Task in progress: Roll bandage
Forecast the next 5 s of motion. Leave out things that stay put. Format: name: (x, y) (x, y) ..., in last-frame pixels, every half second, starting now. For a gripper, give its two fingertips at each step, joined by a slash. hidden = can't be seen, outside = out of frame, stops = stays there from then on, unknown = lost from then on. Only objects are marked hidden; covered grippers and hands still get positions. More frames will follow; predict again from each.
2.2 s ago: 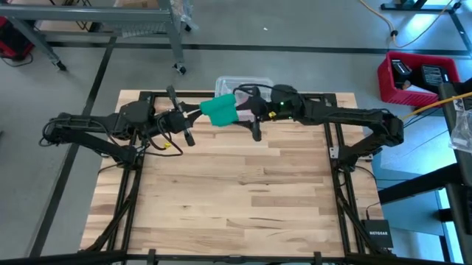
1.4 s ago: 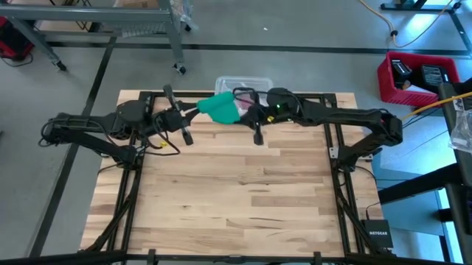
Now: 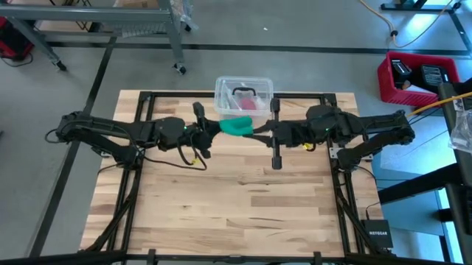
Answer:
green bandage: (236, 126) (241, 132) (239, 140) (238, 140) (237, 144) (235, 131) (237, 125) (237, 125) (237, 137) (234, 143) (227, 129)
robot's left gripper: (226, 122)/(226, 122) (232, 147)/(232, 148) (232, 153)/(232, 153) (230, 148)/(230, 149) (228, 144)/(228, 145) (226, 132)/(227, 133) (229, 125)/(229, 126) (229, 126)/(229, 127) (227, 148)/(227, 149) (222, 164)/(221, 164) (218, 131)/(218, 132)
robot's right gripper: (243, 136)/(243, 136) (242, 107)/(243, 107) (237, 118)/(237, 117) (237, 123)/(240, 114) (237, 119)/(241, 106) (261, 126)/(262, 113) (246, 130)/(247, 116) (240, 124)/(240, 115) (241, 112)/(241, 112) (240, 105)/(240, 104) (237, 119)/(237, 119)

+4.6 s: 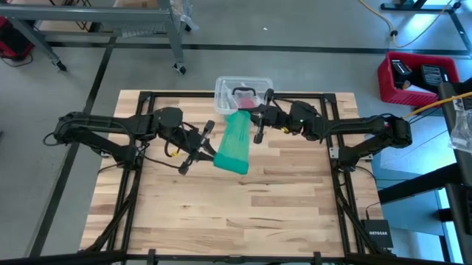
green bandage: (234, 144) (228, 126) (232, 116) (232, 117) (233, 120) (233, 122) (233, 122) (233, 122) (233, 122) (229, 117) (231, 118)
robot's left gripper: (221, 165)/(220, 165) (218, 129)/(218, 130) (223, 116)/(224, 117) (223, 117)/(223, 118) (224, 122)/(224, 123) (224, 123)/(224, 123) (224, 122)/(224, 123) (224, 122)/(224, 123) (224, 122)/(224, 122) (221, 118)/(221, 118) (222, 113)/(222, 114)
robot's right gripper: (239, 107)/(239, 106) (237, 121)/(237, 120) (237, 122)/(237, 121) (237, 124)/(237, 119) (238, 127)/(239, 120) (235, 126)/(235, 119) (233, 124)/(233, 123) (233, 128)/(233, 124) (233, 125)/(233, 120) (233, 123)/(233, 123) (234, 131)/(234, 131)

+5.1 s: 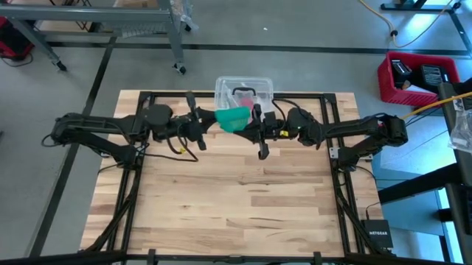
green bandage: (232, 119) (233, 119) (234, 117) (235, 115) (236, 113) (234, 111) (232, 110) (232, 116) (235, 134) (237, 146) (237, 150)
robot's left gripper: (223, 111)/(223, 112) (223, 112)/(224, 113) (229, 121)/(229, 121) (229, 123)/(229, 124) (229, 123)/(229, 124) (229, 124)/(229, 124) (229, 123)/(229, 124) (228, 125)/(228, 126) (231, 142)/(231, 143) (234, 153)/(234, 154) (231, 153)/(231, 153)
robot's right gripper: (234, 133)/(234, 133) (236, 131)/(235, 131) (236, 124)/(236, 122) (236, 124)/(237, 115) (233, 121)/(237, 111) (233, 122)/(237, 113) (228, 115)/(231, 105) (228, 118)/(231, 109) (232, 140)/(233, 132) (237, 158)/(236, 150) (240, 152)/(240, 144)

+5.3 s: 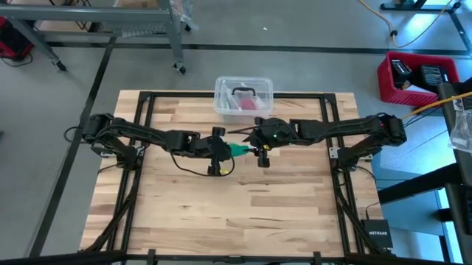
green bandage: (237, 150) (241, 162) (245, 174) (248, 184) (251, 182) (251, 182) (251, 181) (251, 174) (251, 170) (250, 166) (249, 163)
robot's left gripper: (231, 152)/(231, 153) (239, 156)/(239, 157) (237, 172)/(237, 173) (242, 186)/(242, 186) (244, 179)/(244, 180) (244, 178)/(244, 179) (243, 174)/(243, 175) (243, 173)/(243, 174) (242, 164)/(242, 165) stops
robot's right gripper: (244, 149)/(243, 141) (260, 156)/(259, 148) (263, 165)/(263, 157) (263, 168)/(264, 161) (255, 180)/(256, 173) (256, 186)/(257, 180) (257, 185)/(258, 179) (270, 189)/(271, 183) (254, 179)/(255, 172) (247, 173)/(248, 166) (250, 169)/(251, 165)

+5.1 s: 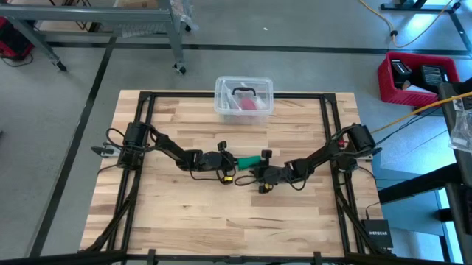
robot's left gripper: (241, 161)/(241, 162) (241, 161)/(241, 162) (240, 163)/(240, 163) (240, 164)/(240, 165) (239, 165)/(240, 165) (234, 168)/(235, 171) (242, 167)/(242, 170) (239, 155)/(239, 156) stops
robot's right gripper: (250, 170)/(251, 165) (251, 168)/(251, 168) (251, 165)/(251, 165) (248, 157)/(249, 157) (248, 157)/(248, 156) (249, 157)/(249, 157) (249, 157)/(249, 157) (249, 157)/(249, 157) (253, 156)/(254, 154) (261, 155)/(262, 151) (250, 159)/(251, 155)

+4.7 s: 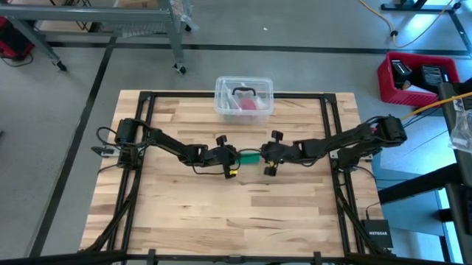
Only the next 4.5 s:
robot's left gripper: (238, 157)/(238, 159) (239, 157)/(239, 159) (239, 157)/(240, 159) (239, 157)/(240, 159) (241, 156)/(241, 158) (240, 156)/(241, 157) (236, 163)/(236, 165) (231, 163)/(231, 165) (230, 152)/(230, 154) (231, 147)/(232, 150)
robot's right gripper: (260, 154)/(261, 149) (248, 157)/(249, 152) (252, 150)/(253, 146) (249, 152)/(250, 148) (250, 154)/(251, 149) (250, 154)/(251, 150) (250, 154)/(251, 150) (255, 154)/(256, 149) (247, 154)/(248, 150) (248, 165)/(248, 160)

